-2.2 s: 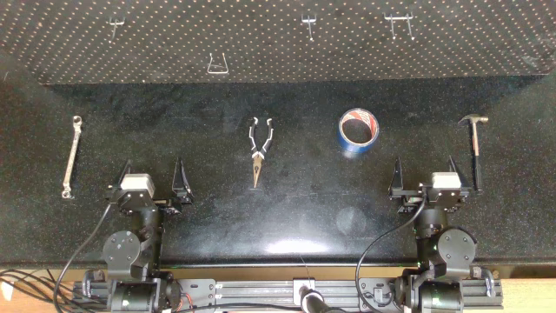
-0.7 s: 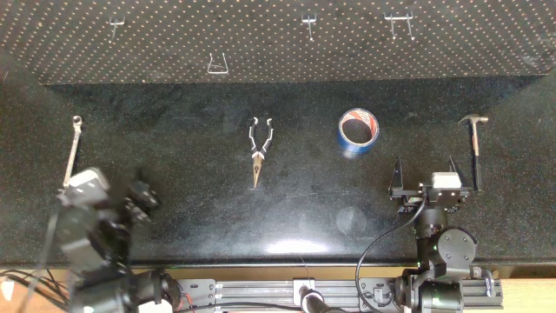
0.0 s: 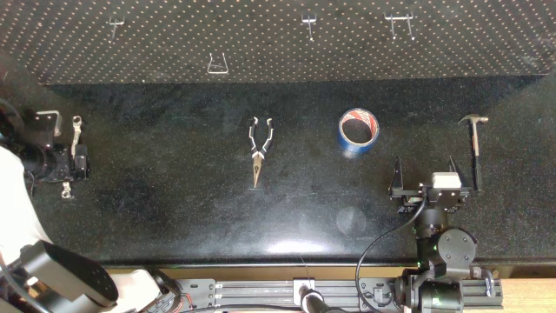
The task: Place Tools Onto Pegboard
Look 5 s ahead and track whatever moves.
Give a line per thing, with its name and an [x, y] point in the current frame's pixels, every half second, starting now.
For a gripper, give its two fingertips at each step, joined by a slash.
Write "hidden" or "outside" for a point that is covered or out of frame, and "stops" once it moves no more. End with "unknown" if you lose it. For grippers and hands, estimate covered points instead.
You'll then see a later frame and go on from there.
silver wrench: [72, 156] [72, 156] [72, 156] [72, 156] [72, 156] [72, 156] [72, 156] [73, 157] [76, 157] [63, 146] [83, 142]
left gripper: [59, 162]/[89, 160] [63, 165]/[92, 163] [64, 164]/[93, 162] [64, 163]/[94, 162] [64, 162]/[94, 161] [65, 161]/[92, 160] [68, 160]/[88, 159] [71, 159]/[83, 159] [73, 158]/[79, 158] [61, 150]/[68, 150] [80, 145]/[87, 144]

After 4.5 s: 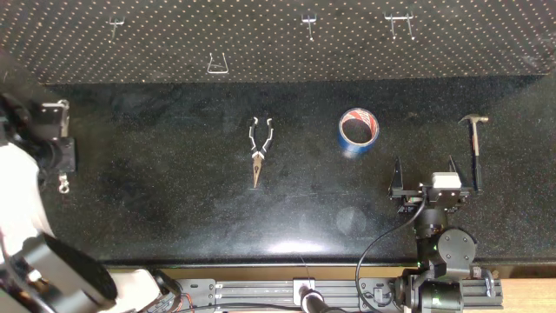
silver wrench: [63, 146] [83, 142] [103, 123] [113, 105] [117, 93] [119, 87] [120, 84] [121, 79] [130, 61] [134, 52] [133, 52]
left gripper: [61, 150]/[68, 150] [80, 145]/[87, 144] [101, 126]/[108, 124] [111, 107]/[118, 105] [114, 96]/[121, 94] [116, 90]/[123, 88] [118, 87]/[125, 85] [119, 82]/[126, 80] [114, 75]/[129, 73] [133, 91]/[155, 91] [169, 123]/[195, 126]

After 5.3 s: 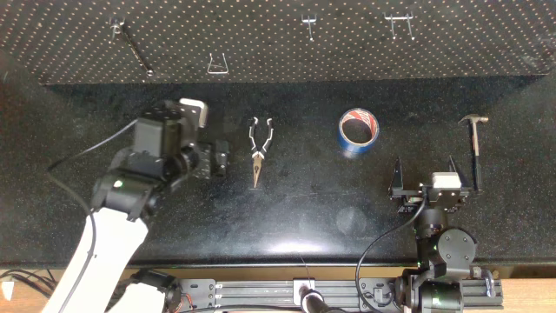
left gripper: [191, 142]/[219, 148] [237, 130]/[269, 136] [243, 136]/[279, 138] [242, 135]/[275, 137] [242, 137]/[275, 138] [243, 137]/[275, 139] [245, 137]/[274, 138] [247, 136]/[272, 137] [249, 136]/[270, 137] [251, 136]/[269, 137] [250, 126]/[269, 127]

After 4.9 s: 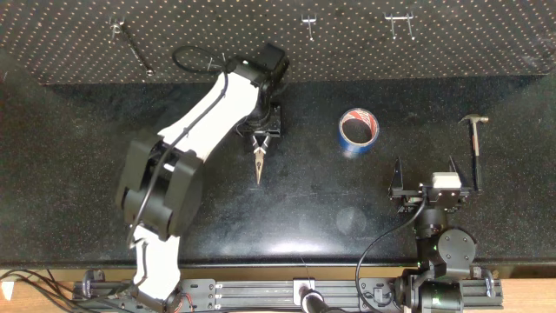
black and white pliers: [261, 145] [254, 118] [236, 97] [218, 76] [200, 55] [202, 52] [204, 51] [210, 54] [213, 58] [217, 61] [218, 62]
left gripper: [252, 132]/[270, 133] [244, 103]/[263, 104] [226, 84]/[245, 84] [207, 65]/[227, 63] [189, 46]/[208, 43] [191, 43]/[210, 39] [193, 42]/[213, 39] [198, 45]/[219, 43] [196, 47]/[224, 44] [194, 48]/[229, 45] [182, 50]/[226, 45]

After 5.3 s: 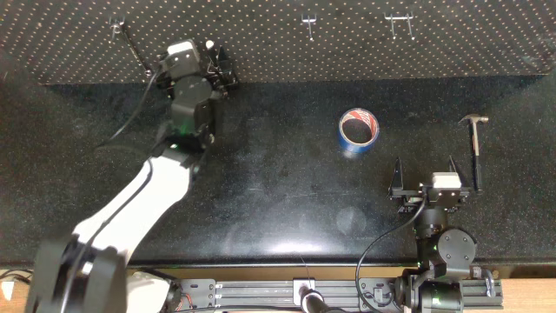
left gripper: [170, 51]/[221, 45] [117, 127]/[165, 110] [122, 153]/[169, 150] [147, 157]/[194, 161] [150, 156]/[198, 163] stops
right gripper: [398, 156]/[450, 155] [398, 156]/[450, 155] [398, 156]/[450, 155] [398, 156]/[450, 155] [398, 156]/[450, 155] [393, 154]/[445, 152] [370, 141]/[422, 141] [347, 128]/[398, 129] [329, 124]/[378, 125] [324, 131]/[371, 129] [329, 131]/[372, 127]

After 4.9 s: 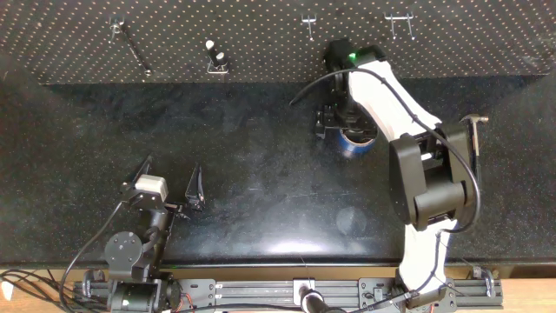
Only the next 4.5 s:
blue tape roll: [357, 132] hidden hidden [336, 116] [325, 91] [314, 66] [304, 44] [302, 40] [303, 35] [303, 32]
right gripper: [330, 134]/[373, 130] [326, 117]/[367, 113] [322, 101]/[361, 96] [316, 119]/[354, 115] [305, 94]/[344, 90] [294, 68]/[333, 66] [284, 46]/[324, 46] [281, 38]/[321, 44] [283, 33]/[323, 40] [281, 30]/[323, 37]

